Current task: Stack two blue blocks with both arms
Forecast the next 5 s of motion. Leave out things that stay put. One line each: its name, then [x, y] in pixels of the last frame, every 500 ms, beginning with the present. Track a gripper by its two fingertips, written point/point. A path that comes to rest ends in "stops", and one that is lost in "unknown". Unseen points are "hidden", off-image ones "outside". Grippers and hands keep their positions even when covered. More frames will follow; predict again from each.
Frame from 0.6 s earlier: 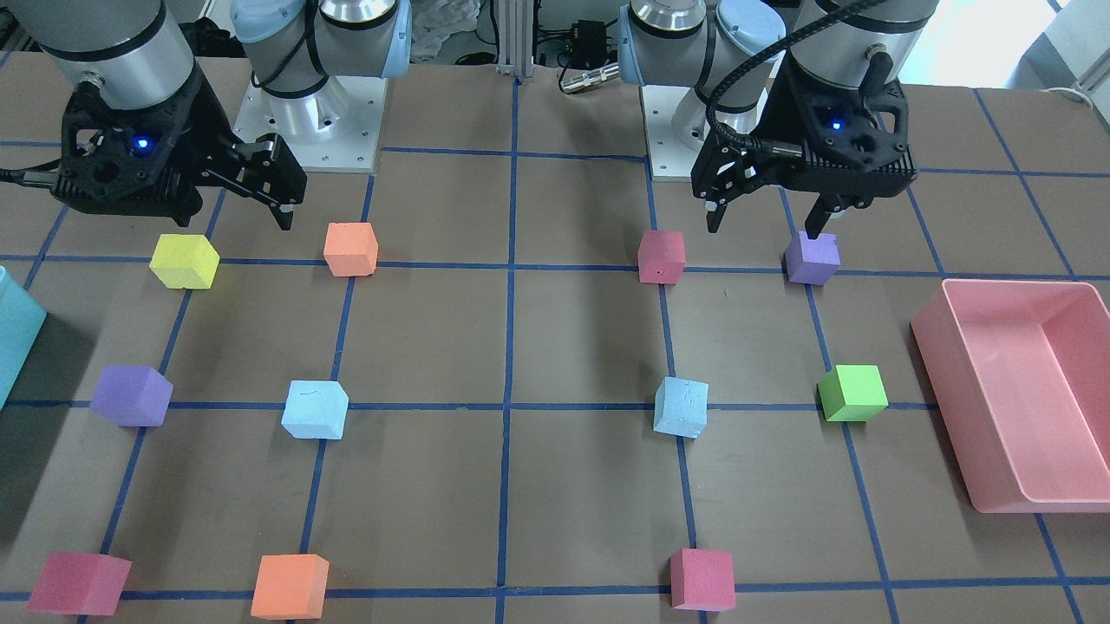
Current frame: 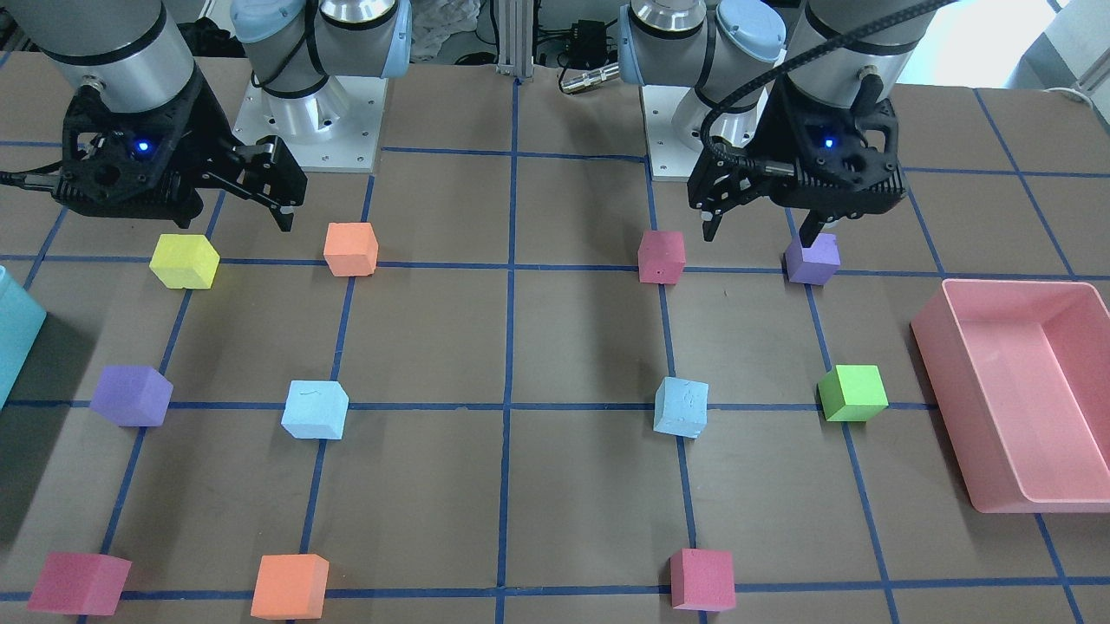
light blue block: [314, 409] [314, 409] [314, 409] [314, 409] [314, 409] [314, 409] [336, 423] [360, 438] [403, 453] [447, 469] [491, 485]
light blue block: [680, 407] [680, 407] [680, 407] [680, 407] [679, 407] [678, 407] [680, 409] [682, 411] [686, 417] [691, 424] [696, 431]
robot's left gripper: [797, 243]/[710, 238] [761, 305]/[686, 300] [730, 354]/[664, 350] [716, 386]/[654, 382] [708, 393]/[649, 390] [698, 401]/[653, 398] [694, 404]/[657, 402] [697, 404]/[662, 402] [701, 405]/[666, 403] [704, 409]/[668, 408] [712, 421]/[674, 419]
robot's right gripper: [286, 226]/[193, 223] [287, 228]/[194, 224] [287, 252]/[196, 248] [299, 365]/[217, 362] [326, 411]/[254, 410] [343, 411]/[279, 410] [338, 430]/[297, 429] [379, 457]/[335, 453] [475, 499]/[432, 497] [516, 508]/[474, 507] [518, 503]/[477, 503]

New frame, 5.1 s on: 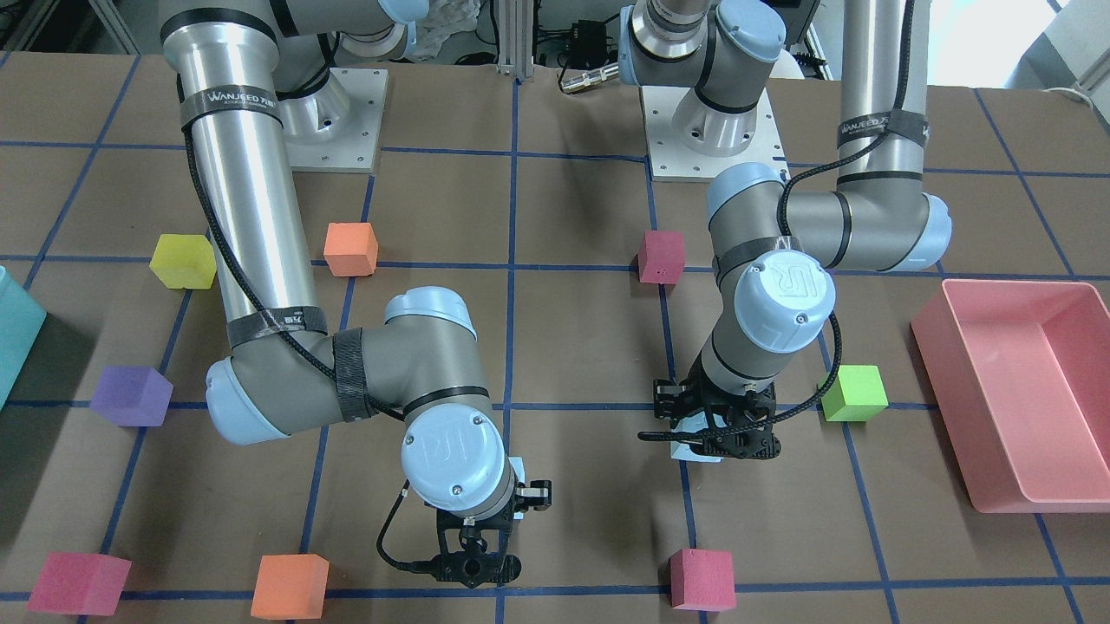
light blue block: [697, 432] [676, 438] [655, 444] [607, 455] [547, 468] [529, 471] [511, 475] [498, 478] stops
robot's left gripper: [713, 422]/[675, 420] [721, 428]/[681, 426] [702, 429]/[660, 429] [625, 441]/[582, 442] [560, 466]/[517, 468] [526, 470]/[484, 471] [523, 466]/[482, 466] [527, 467]/[481, 468] [540, 464]/[470, 465] [624, 421]/[544, 421] [760, 325]/[670, 314]
robot's right gripper: [520, 503]/[476, 503] [529, 503]/[460, 502] [458, 481]/[378, 476] [355, 374]/[262, 364] [323, 339]/[233, 326] [326, 308]/[240, 298] [319, 282]/[232, 273] [321, 248]/[234, 246] [305, 234]/[216, 231] [302, 222]/[213, 217] [299, 224]/[210, 218]

